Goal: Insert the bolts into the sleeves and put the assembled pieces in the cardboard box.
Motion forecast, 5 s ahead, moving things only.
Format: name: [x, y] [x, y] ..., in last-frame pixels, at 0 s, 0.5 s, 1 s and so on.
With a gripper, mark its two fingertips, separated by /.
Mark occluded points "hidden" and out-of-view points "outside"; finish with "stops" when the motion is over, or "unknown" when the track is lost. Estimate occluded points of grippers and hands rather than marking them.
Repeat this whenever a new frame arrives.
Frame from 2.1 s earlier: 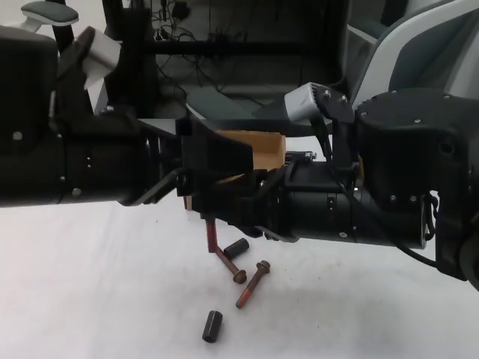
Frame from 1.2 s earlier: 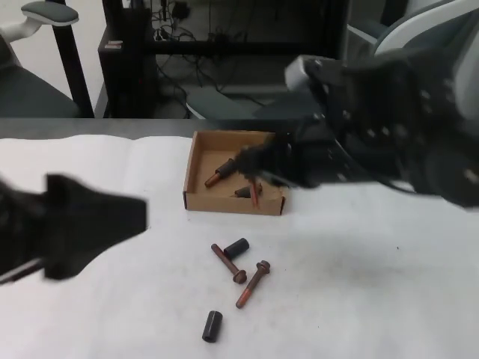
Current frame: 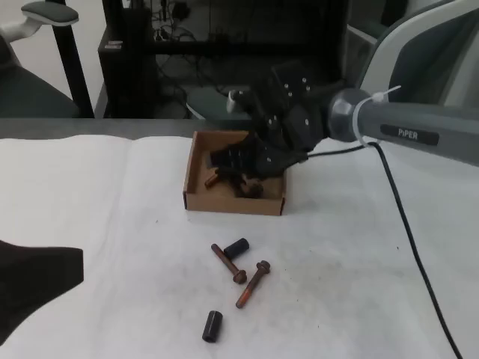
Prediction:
robot's left gripper: [2, 258]/[69, 265] [2, 258]/[69, 265] [2, 255]/[69, 269] [37, 233]/[100, 255] [49, 222]/[110, 247] [54, 224]/[115, 248] [60, 224]/[119, 251] [63, 225]/[121, 253] [63, 224]/[120, 255] stops
robot's right gripper: [224, 174]/[252, 172] [228, 162]/[259, 158] [258, 145]/[296, 135] [395, 208]/[438, 199] [413, 219]/[454, 215] [301, 261]/[346, 270] [237, 265]/[279, 276] [243, 259]/[282, 274] [249, 264]/[288, 280] [253, 265]/[271, 274] [250, 267]/[267, 275]

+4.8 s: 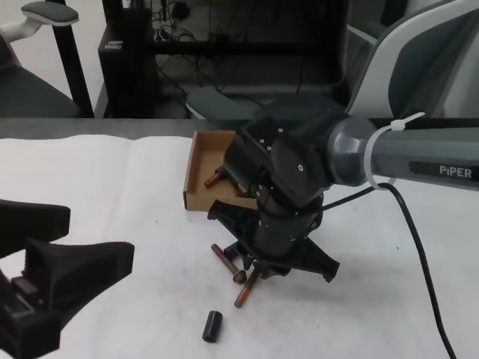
copper flange bolt: [250, 283] [250, 283] [251, 283] [272, 280] [319, 274] [348, 269] [349, 267] [348, 269] stops
robot's left gripper: [63, 222]/[120, 258] [63, 221]/[120, 258] [63, 221]/[120, 259] [57, 235]/[116, 272] [84, 270]/[140, 288] [161, 274]/[201, 277] [163, 332]/[219, 327] [178, 336]/[221, 345] [183, 310]/[222, 327] [189, 316]/[227, 332] [193, 308]/[231, 323]
robot's right gripper: [251, 264]/[268, 272] [245, 277]/[262, 285] [251, 282]/[259, 285] [252, 249]/[261, 250] [297, 242]/[307, 242] [352, 259]/[362, 259] [345, 258]/[354, 258] [339, 261]/[348, 260] stops

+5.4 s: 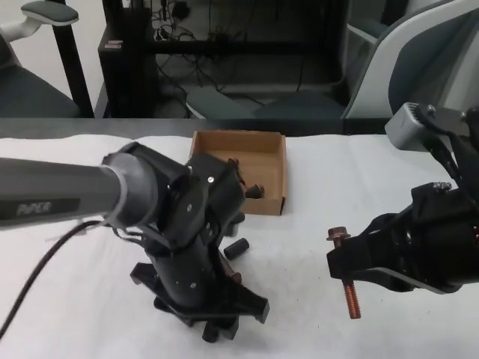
copper flange bolt: [346, 271] [346, 271] [346, 271] [315, 239] [264, 188] [237, 157] [227, 140] [226, 139] [224, 137] [224, 133] [227, 132]
black cylindrical sleeve: [213, 327] [205, 326] [203, 305] hidden [204, 252] [205, 248] [207, 240] hidden [234, 218] [234, 194] [224, 187]
robot's left gripper: [195, 321]/[234, 334] [201, 323]/[218, 329] [192, 326]/[208, 332] [205, 230]/[222, 234] [213, 235]/[228, 241] [195, 224]/[207, 230] [202, 236]/[215, 241] [177, 204]/[192, 208] [232, 225]/[246, 237] [226, 169]/[241, 182] [218, 173]/[233, 185]
robot's right gripper: [337, 263]/[346, 262] [337, 263]/[346, 262] [337, 263]/[346, 262] [316, 229]/[325, 228] [247, 192]/[255, 193] [239, 143]/[247, 145] [224, 131]/[232, 133] [223, 131]/[230, 133] [220, 131]/[228, 133] [220, 127]/[228, 129] [222, 126]/[229, 128]

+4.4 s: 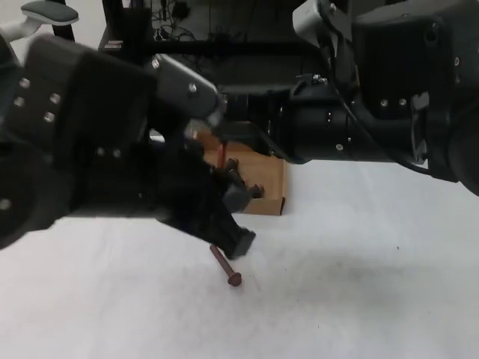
copper flange bolt: [223, 133] [226, 132] [229, 131] [228, 127] [225, 120] [222, 114] [219, 123] [216, 126] [217, 126] [216, 125] [215, 129]
black cylindrical sleeve: [236, 195] [226, 188] [217, 181] [212, 176] [211, 174] [209, 172] [209, 173] [209, 171] [209, 171] [205, 164] [207, 157]
robot's left gripper: [230, 184]/[245, 197] [217, 171]/[231, 183] [202, 180]/[216, 191] [205, 167]/[219, 179] [205, 167]/[219, 179] [202, 165]/[216, 177] [202, 165]/[216, 177] [202, 166]/[216, 176] [202, 168]/[216, 178] [196, 155]/[211, 165] [199, 147]/[214, 158]
robot's right gripper: [220, 127]/[227, 129] [220, 127]/[228, 129] [227, 123]/[235, 125] [226, 119]/[234, 122] [219, 108]/[226, 112] [221, 106]/[228, 110] [214, 115]/[222, 119] [210, 116]/[219, 119] [211, 123]/[220, 125] [212, 121]/[221, 124] [209, 131]/[218, 133]

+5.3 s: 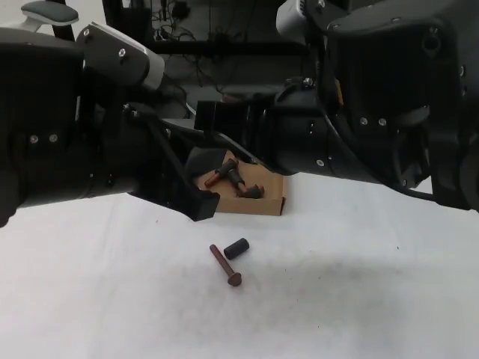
copper flange bolt: [215, 132] [204, 144] [195, 143] [219, 152] [226, 160] [218, 165] [210, 170] [205, 167] stops
black cylindrical sleeve: [210, 154] [202, 147] [198, 139] [221, 148] [229, 154] [221, 158] [212, 163] [207, 161] stops
robot's left gripper: [202, 141]/[217, 152] [200, 136]/[215, 147] [197, 129]/[212, 141] [224, 146]/[237, 155] [238, 148]/[250, 152] [237, 158]/[255, 162] [215, 160]/[252, 169] [214, 145]/[249, 157] [197, 218]/[239, 236] [129, 264]/[177, 298] [108, 250]/[161, 281]
robot's right gripper: [209, 131]/[218, 133] [179, 119]/[237, 131] [227, 132]/[284, 139] [329, 223]/[386, 217] [349, 260]/[400, 253] [346, 262]/[395, 256] [346, 262]/[395, 256] [347, 260]/[397, 254] [392, 245]/[445, 237] [432, 313]/outside [397, 292]/[447, 312]

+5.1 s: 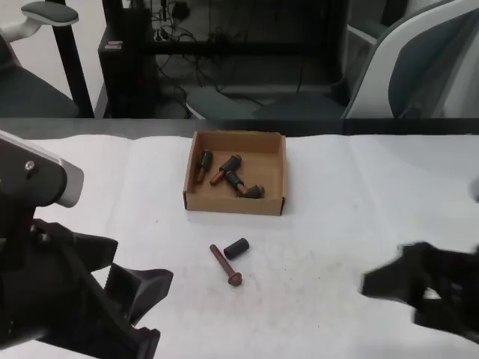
black cylindrical sleeve: [237, 248] [237, 248] [237, 248] [237, 248] [237, 248] [238, 250] [241, 252] [250, 232] [281, 221] [327, 218] [354, 216]
robot's left gripper: [108, 250]/[161, 281] [101, 242]/[153, 276] [71, 222]/[127, 255] [55, 208]/[113, 236] [60, 196]/[118, 224] [60, 196]/[118, 224] [60, 196]/[118, 224] [60, 202]/[113, 245] [116, 239]/[154, 287] [183, 251]/[198, 305] [199, 184]/[201, 232]
robot's right gripper: [373, 288]/[424, 315] [235, 228]/[282, 259] [207, 218]/[247, 247] [220, 226]/[256, 251] [224, 240]/[259, 265] [233, 246]/[254, 260] [237, 250]/[250, 258] [235, 231]/[251, 234] [282, 239]/[300, 240] [349, 210]/[366, 211] [344, 218]/[359, 218]

